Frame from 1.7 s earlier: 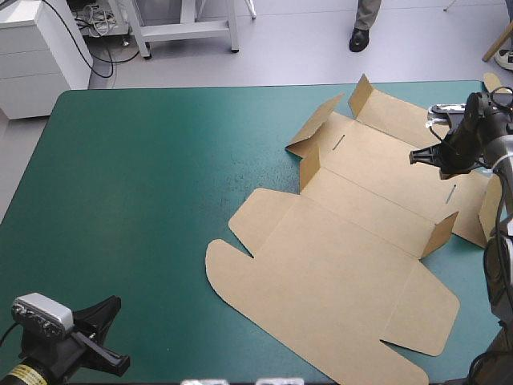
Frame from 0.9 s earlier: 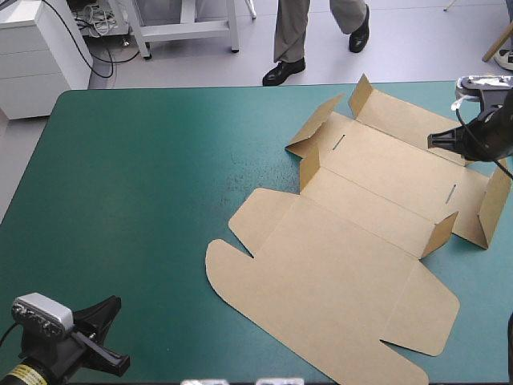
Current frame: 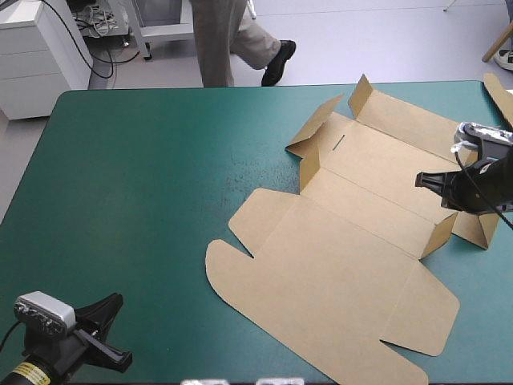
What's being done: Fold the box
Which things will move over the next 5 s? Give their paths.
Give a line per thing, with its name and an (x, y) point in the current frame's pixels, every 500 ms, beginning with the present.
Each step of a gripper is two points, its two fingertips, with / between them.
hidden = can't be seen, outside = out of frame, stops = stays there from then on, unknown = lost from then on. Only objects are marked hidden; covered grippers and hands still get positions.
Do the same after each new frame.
brown cardboard box: (355, 234) (355, 234) (355, 234) (355, 234) (355, 234) (355, 234) (357, 235) (358, 235) (347, 228) (319, 230) (294, 253)
right gripper: (442, 202)/(468, 212) (429, 217)/(462, 229) (435, 224)/(470, 239) (438, 230)/(468, 245) (431, 231)/(460, 245) (431, 235)/(454, 246) (437, 238)/(443, 241) (430, 220)/(434, 221) (407, 192)/(411, 192) (361, 179)/(365, 177) (320, 192)/(321, 190)

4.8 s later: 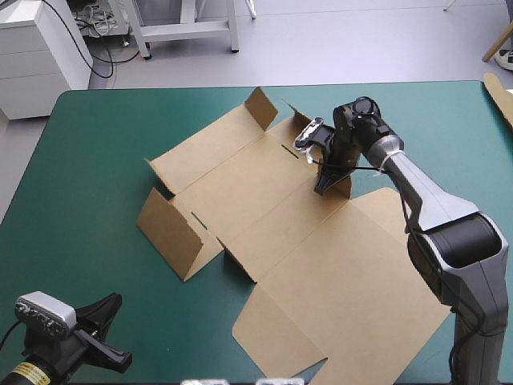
brown cardboard box: (301, 243) (286, 265) stops
left gripper: (117, 294)/(121, 297) (117, 294)/(121, 297) (117, 294)/(121, 297) (117, 294)/(121, 297) (117, 294)/(121, 297) (117, 294)/(121, 297) (117, 293)/(121, 297) (111, 286)/(127, 293) (105, 279)/(132, 290) (108, 272)/(140, 279) (139, 266)/(157, 246)
right gripper: (334, 187)/(337, 184) (301, 199)/(302, 196) (286, 197)/(286, 193) (285, 187)/(285, 170) (327, 223)/(328, 210) (369, 259)/(371, 251) (410, 294)/(414, 290) (411, 296)/(415, 292) (412, 298)/(416, 294) stops

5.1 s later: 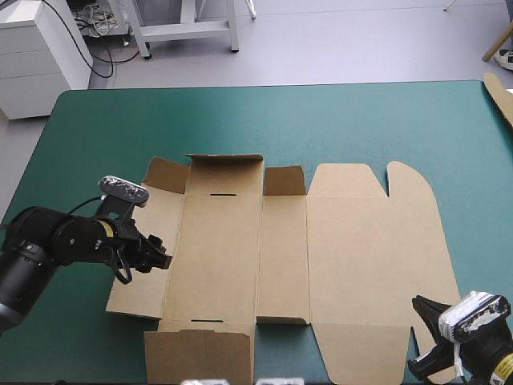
brown cardboard box: (284, 267) (284, 267) (284, 267) (284, 267) (284, 267) (285, 267) (285, 265) (283, 263) (281, 261) (274, 260) (268, 259)
left gripper: (143, 265)/(159, 241) (125, 251)/(140, 227) (111, 238)/(124, 228) (107, 236)/(122, 235) (122, 253)/(142, 253) (144, 260)/(161, 263) (156, 250)/(167, 255) (158, 232)/(166, 235) (165, 213)/(168, 216) (187, 197)/(190, 197) (210, 181)/(211, 178)

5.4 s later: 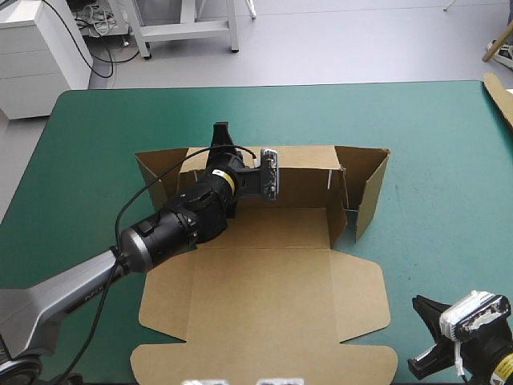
left gripper: (228, 168)/(228, 163) (227, 178)/(227, 172) stops
right gripper: (413, 300)/(417, 296) (412, 301)/(418, 295) (407, 303)/(425, 293) (400, 286)/(422, 274) (391, 237)/(395, 234) (380, 180)/(384, 178) (372, 138)/(376, 136) (350, 135)/(354, 134) (342, 156)/(346, 156) (345, 176)/(349, 176) (345, 203)/(349, 204)

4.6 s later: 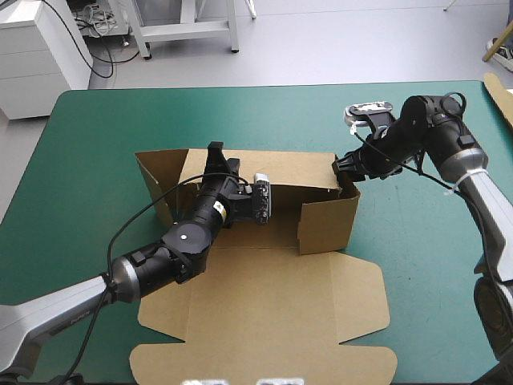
brown cardboard box: (261, 263) (260, 264) (260, 263) (259, 264) (259, 264) (258, 264) (256, 264) (254, 261) (256, 263) (267, 264) (285, 263)
left gripper: (227, 181)/(227, 176) (227, 181)/(227, 176) (227, 181)/(227, 176) (227, 181)/(227, 176) (227, 182)/(227, 176) (228, 182)/(228, 176) (232, 198)/(233, 155) (234, 233)/(235, 192) (236, 242)/(239, 198) (213, 229)/(218, 195) (175, 209)/(180, 194)
right gripper: (346, 180)/(350, 180) (345, 209)/(349, 209) (345, 229)/(349, 231) (316, 220)/(320, 221) (316, 217)/(325, 218) (320, 217)/(336, 218) (322, 212)/(329, 213) (317, 209)/(325, 209) (320, 209)/(327, 209) (330, 201)/(337, 201) (344, 188)/(350, 189)

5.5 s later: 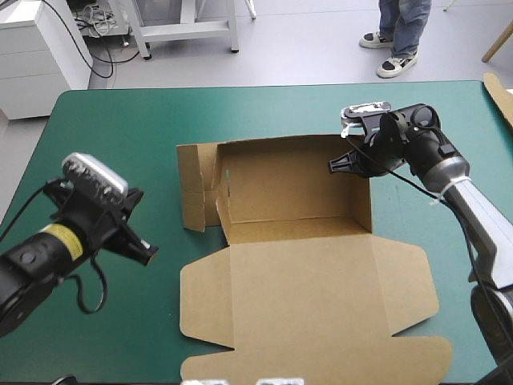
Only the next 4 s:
brown cardboard box: (303, 263) (302, 258) (302, 264) (302, 265) (302, 265) (302, 265) (302, 265) (311, 246) (317, 219)
left gripper: (136, 189)/(142, 193) (123, 285)/(128, 289) (120, 300)/(124, 304) stops
right gripper: (358, 175)/(364, 176) (348, 168)/(355, 169) (344, 177)/(351, 177) (344, 166)/(367, 164) (346, 168)/(374, 165) (348, 181)/(376, 177) (344, 198)/(359, 195) (360, 169)/(368, 168) (387, 152)/(395, 152)

